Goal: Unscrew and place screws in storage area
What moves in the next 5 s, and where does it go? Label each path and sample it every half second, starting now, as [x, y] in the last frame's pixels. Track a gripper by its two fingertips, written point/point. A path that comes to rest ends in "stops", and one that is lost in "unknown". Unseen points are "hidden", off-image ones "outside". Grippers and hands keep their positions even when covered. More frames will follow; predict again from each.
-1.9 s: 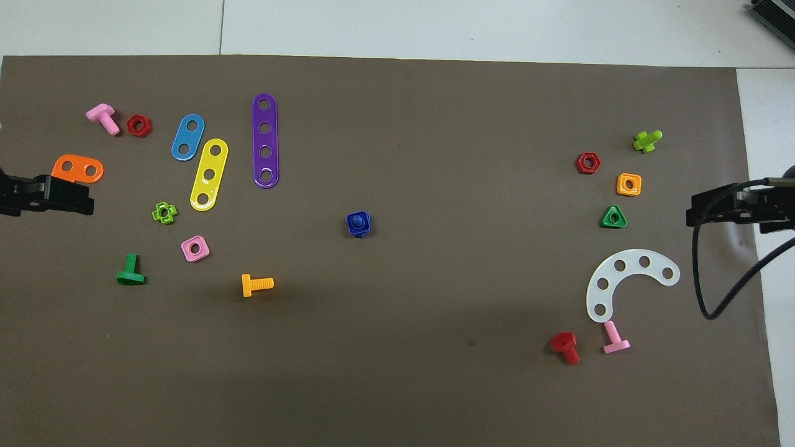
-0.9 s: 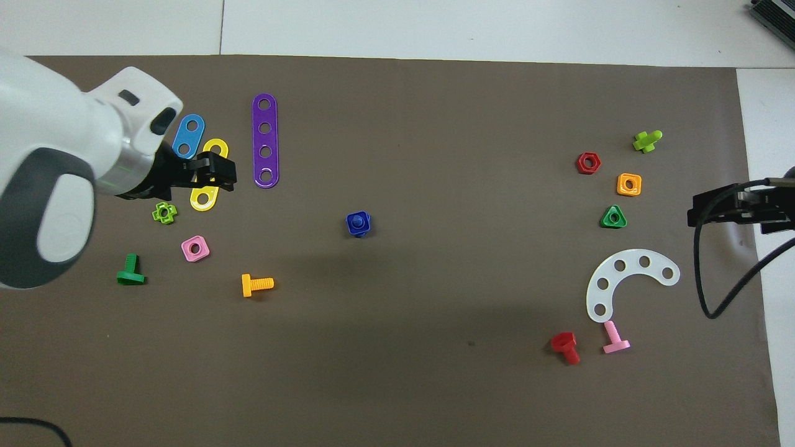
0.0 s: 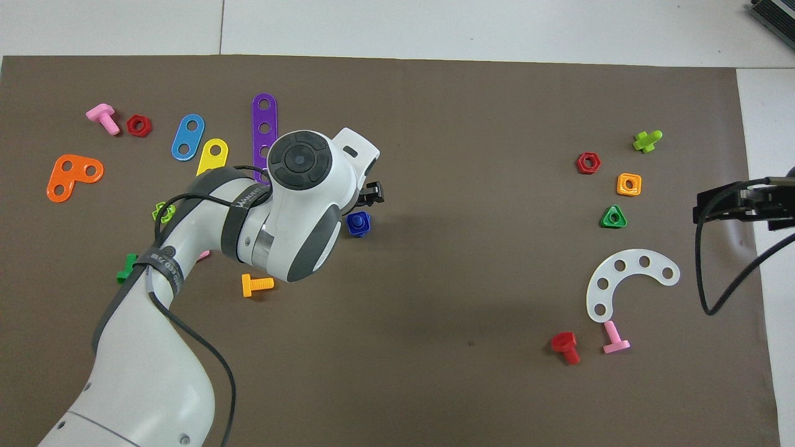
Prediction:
blue square nut: [358, 223] [358, 223] [358, 223] [358, 223] [349, 215] [309, 200] [266, 206] [265, 225] stops
robot's left gripper: [368, 199]/[327, 205] [370, 209]/[335, 214] [369, 213]/[343, 217] [366, 215]/[345, 218] [365, 211]/[343, 214] [320, 185]/[297, 189] [268, 201]/[245, 201] [277, 212]/[239, 212] [214, 205]/[165, 204] [118, 214]/[66, 211] [63, 220]/outside
robot's right gripper: [771, 221]/[700, 215] [770, 223]/[700, 217] [770, 225]/[700, 219] [770, 226]/[700, 219] [769, 227]/[699, 221] [768, 227]/[697, 221] [613, 200]/[550, 195] [419, 198]/[369, 192] [379, 201]/[335, 195] [368, 210]/[342, 208] [366, 213]/[348, 211]

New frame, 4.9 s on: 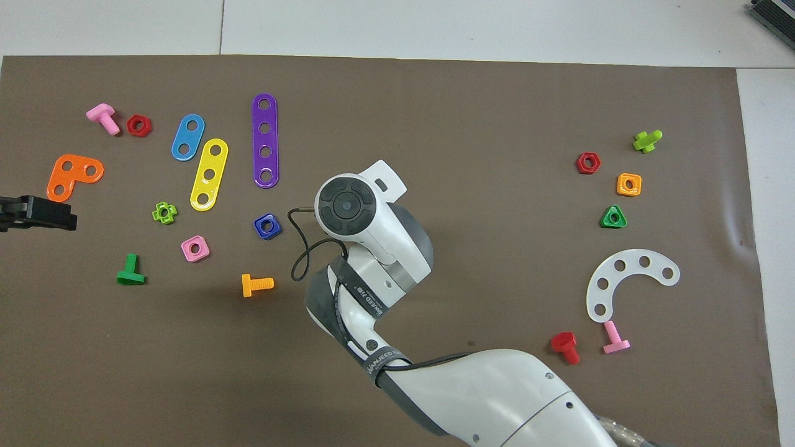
blue screw: hidden hidden hidden [533, 180] [579, 209] [580, 228] stops
robot's left gripper: [69, 220]/[4, 222] [70, 220]/[3, 224] [71, 219]/[4, 223] [69, 219]/[2, 223] [37, 203]/outside [22, 188]/outside [26, 172]/outside [30, 167]/outside [50, 169]/outside [48, 175]/outside [50, 178]/outside
robot's right gripper: [368, 212]/[347, 211] [357, 216]/[348, 215] [395, 178]/[386, 177] [558, 165]/[548, 165] [590, 203]/[582, 203] [591, 215]/[582, 215] [611, 210]/[577, 210] [698, 193]/[640, 191] [781, 237]/[716, 235] outside/[751, 234] outside/[738, 233]

